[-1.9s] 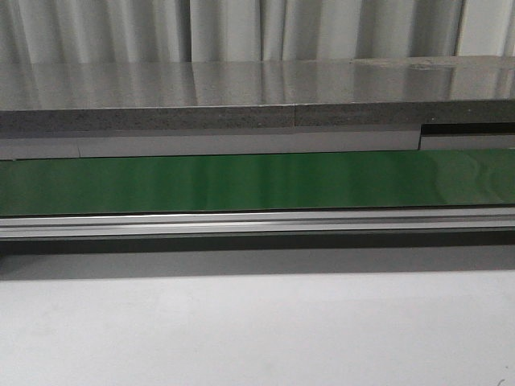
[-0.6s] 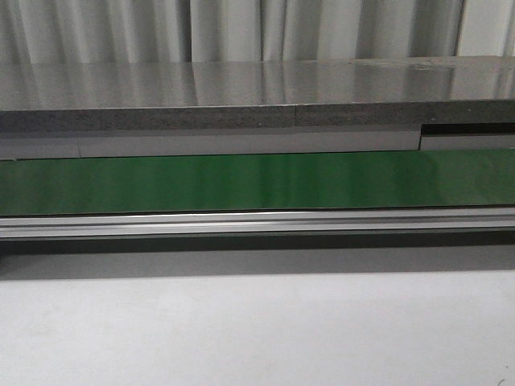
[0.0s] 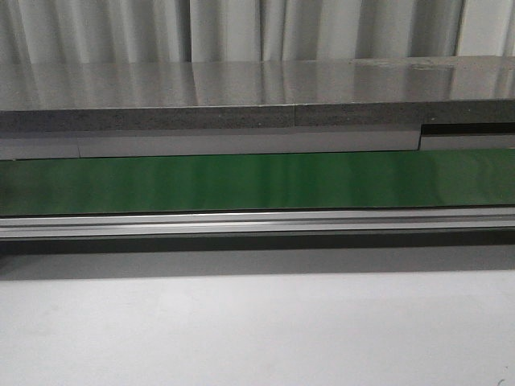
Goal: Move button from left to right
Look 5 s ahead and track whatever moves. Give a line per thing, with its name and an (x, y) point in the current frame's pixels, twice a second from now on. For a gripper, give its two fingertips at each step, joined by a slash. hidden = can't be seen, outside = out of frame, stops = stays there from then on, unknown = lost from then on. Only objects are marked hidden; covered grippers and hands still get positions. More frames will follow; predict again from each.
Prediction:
black push button with yellow cap: hidden hidden (4, 169) (21, 175) (57, 176) (98, 175) (139, 174) (182, 174) (220, 173) (261, 172) (302, 171)

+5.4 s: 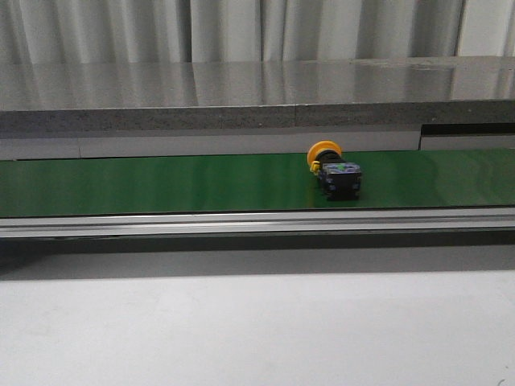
black push button with yellow cap: (335, 170) (376, 169) (419, 168) (438, 169) (442, 115) hidden hidden hidden hidden hidden hidden
robot's right gripper: outside (449, 75)/(501, 87) (408, 141)/(452, 142) (425, 182)/(456, 178) (427, 156)/(456, 152) outside outside outside outside outside outside

